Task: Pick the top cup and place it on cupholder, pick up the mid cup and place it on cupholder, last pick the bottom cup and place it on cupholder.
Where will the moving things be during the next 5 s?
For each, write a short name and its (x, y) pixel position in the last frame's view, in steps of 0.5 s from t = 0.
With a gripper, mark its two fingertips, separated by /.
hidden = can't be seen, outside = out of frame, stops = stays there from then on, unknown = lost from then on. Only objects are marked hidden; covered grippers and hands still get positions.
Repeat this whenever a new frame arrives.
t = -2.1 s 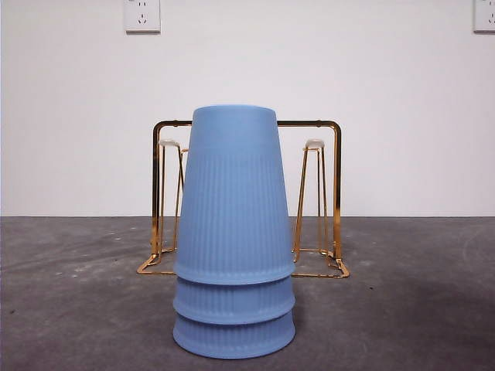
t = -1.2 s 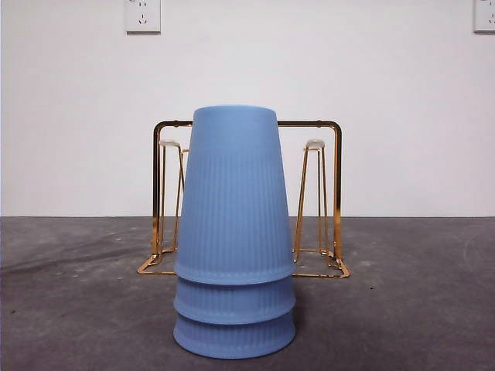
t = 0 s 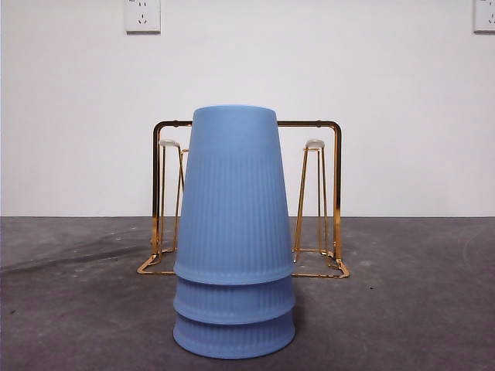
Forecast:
blue ribbed cup: (234, 198) (234, 198) (234, 198) (234, 198) (234, 198) (234, 198) (233, 180) (234, 94) (278, 34) (322, 76) (318, 139)
right gripper: outside outside outside (282, 0)/(332, 26) (190, 53)/(268, 104) (190, 125)/(274, 141) (188, 126)/(273, 131) (183, 89)/(268, 100) outside (289, 35)/(347, 34) (289, 105)/(345, 103)

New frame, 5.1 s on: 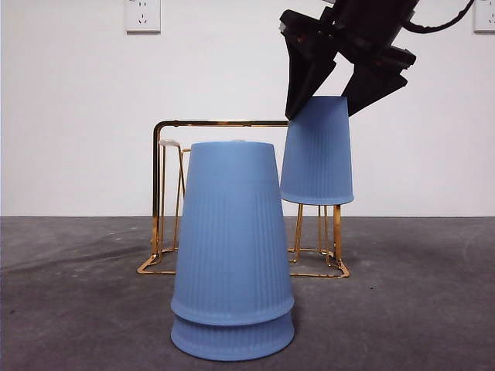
blue ribbed cup: (317, 152) (316, 183) (315, 189) stops
blue ribbed cup: (232, 237) (232, 237) (232, 237) (232, 237) (232, 237) (232, 237) (233, 221) (235, 175) (230, 94) (177, 31) (152, 61)
left gripper: outside outside outside outside (173, 93)/(212, 50) (203, 157)/(272, 144) (201, 159)/(269, 160) (199, 119)/(269, 117) (183, 43)/(262, 33) outside (118, 39)/(173, 40)
right gripper: (289, 119)/(345, 117) (284, 150)/(339, 145) (322, 94)/(375, 101) (394, 0)/(436, 18) outside outside outside outside outside outside outside

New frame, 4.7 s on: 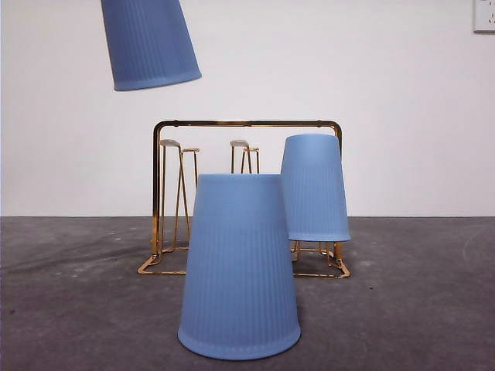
blue ribbed cup: (150, 32) (153, 80) (165, 127) (172, 174) (172, 191) stops
left gripper: outside (118, 40)/(174, 41) (136, 89)/(188, 93) (150, 135)/(197, 143) (153, 152)/(200, 160) (131, 137)/(186, 138) outside outside outside outside outside
right gripper: outside outside outside outside outside outside outside outside (247, 0)/(319, 51) (197, 75)/(293, 121) (176, 173)/(278, 190)

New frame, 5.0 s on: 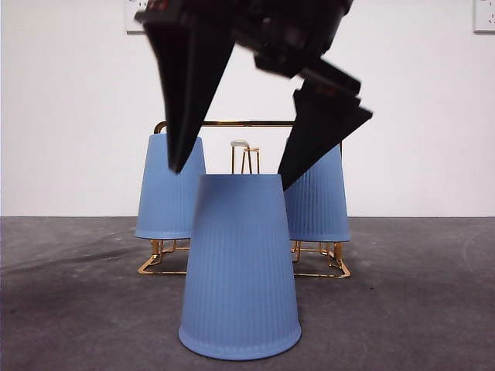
blue ribbed cup: (240, 269) (235, 249) (222, 61) (233, 116) (242, 170) (242, 191) stops
right gripper: (176, 172)/(278, 191) (187, 174)/(260, 172) (196, 14)/(253, 18) (204, 71)/(257, 71) (211, 129)/(260, 125) (215, 115)/(270, 117) (296, 41)/(356, 58) outside outside outside outside

